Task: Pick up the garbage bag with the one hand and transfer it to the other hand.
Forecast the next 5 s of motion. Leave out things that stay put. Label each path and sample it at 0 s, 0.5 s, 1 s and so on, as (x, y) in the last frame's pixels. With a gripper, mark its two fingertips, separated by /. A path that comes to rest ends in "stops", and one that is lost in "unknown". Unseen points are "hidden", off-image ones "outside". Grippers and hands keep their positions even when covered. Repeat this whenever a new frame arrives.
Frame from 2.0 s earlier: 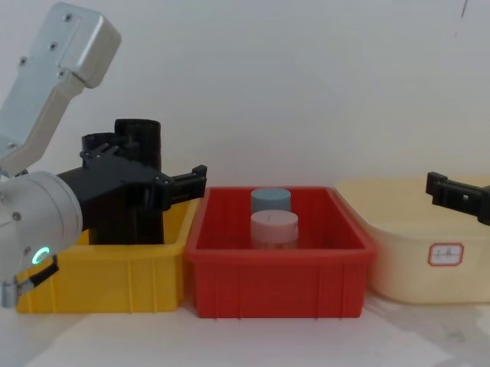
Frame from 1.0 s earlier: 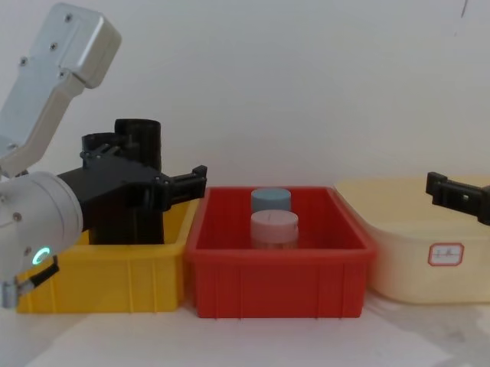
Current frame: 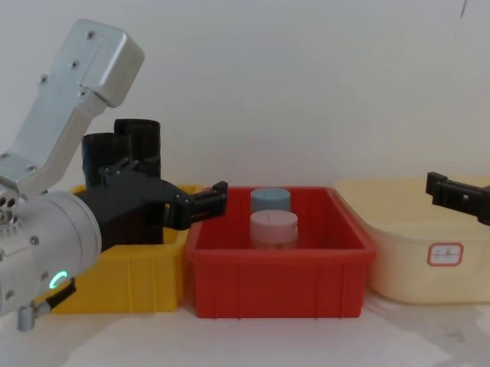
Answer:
black garbage bag roll: (110, 209) (110, 209) (110, 209) (110, 209) (110, 209) (110, 209) (110, 209) (116, 206) (130, 175) (170, 118) (241, 83)
robot's left gripper: (161, 160)/(226, 189) (150, 159)/(217, 188) (105, 159)/(176, 186) (59, 164)/(133, 184) (45, 174)/(117, 189) (58, 172)/(125, 186) (80, 161)/(142, 175) (113, 155)/(151, 164) (127, 130)/(155, 136) (175, 62)/(199, 69) (250, 26)/(274, 33)

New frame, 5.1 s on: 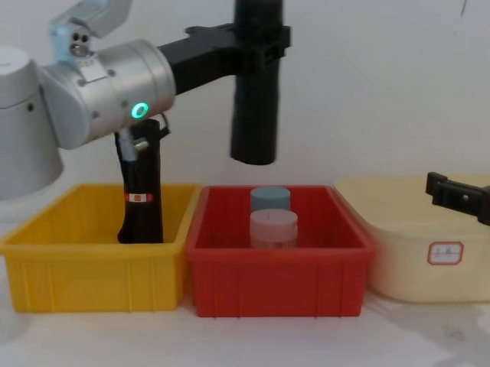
black garbage bag roll: (256, 78) (318, 96) (352, 96) (366, 94) (370, 94) (372, 94) (374, 94) stops
robot's left gripper: (264, 25)/(288, 32) (327, 39)/(352, 44) (361, 37)/(386, 40) (376, 35)/(402, 38) (381, 35)/(407, 37) stops
robot's right gripper: (429, 180)/outside (429, 180)/outside (429, 180)/outside (425, 174)/outside (417, 168)/(485, 157) (391, 160)/(456, 149) (371, 151)/(434, 140) (358, 152)/(420, 141) (346, 155)/(408, 144) (342, 149)/(404, 138) (353, 145)/(391, 139)

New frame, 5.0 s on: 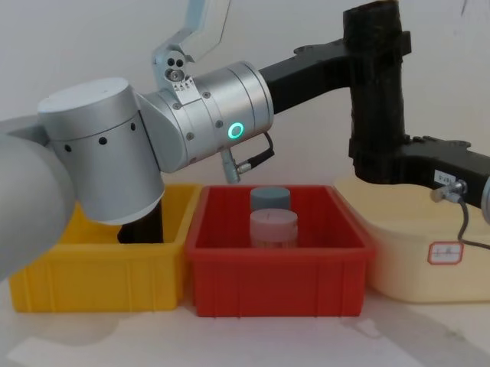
black garbage bag roll: (377, 92) (387, 126) (407, 138) (445, 135) (482, 138) (484, 164) (486, 191) (487, 201) stops
robot's left gripper: (383, 34)/(409, 37) (378, 34)/(416, 37) (365, 33)/(429, 38) (365, 33)/(429, 38) (365, 33)/(429, 38) (359, 34)/(423, 40) (310, 40)/(373, 50) (236, 53)/(300, 65) (191, 63)/(256, 75) (177, 66)/(242, 78) (173, 67)/(239, 79)
robot's right gripper: (353, 145)/(391, 139) (357, 144)/(394, 138) (374, 137)/(411, 134) (414, 129)/(451, 129) (460, 127)/outside (472, 129)/outside (466, 100)/outside (453, 51)/outside (403, 81)/(465, 87) (353, 144)/(413, 138) (321, 175)/(379, 160)

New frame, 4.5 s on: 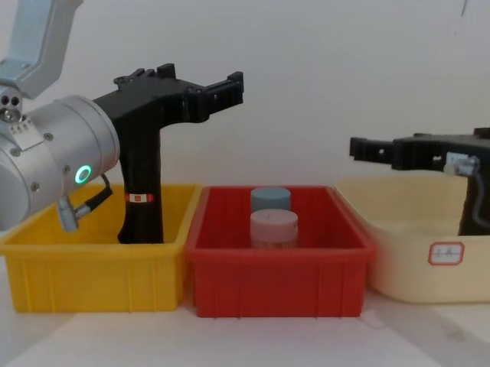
pink-lidded jar: (274, 248) (274, 248) (274, 248) (274, 248) (274, 248) (275, 248) (276, 246) (279, 245) (291, 224) (343, 162) (411, 134)
robot's right gripper: (353, 144)/(413, 138) (321, 175)/(379, 160) (296, 205)/(350, 182) (275, 220)/(327, 199) (256, 219)/(308, 203) (255, 218)/(306, 202) (257, 231)/(308, 212) (263, 235)/(297, 220) (273, 212)/(307, 200) (328, 138)/(364, 135) (403, 110)/(440, 108)

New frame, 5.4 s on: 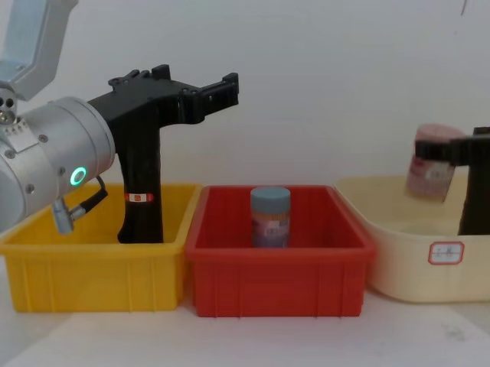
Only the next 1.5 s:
pink-lidded jar: (433, 163) (415, 193) (397, 222) (387, 240)
robot's right gripper: (419, 144)/(456, 139) (397, 184)/(444, 173) (393, 159)/(448, 150) unknown

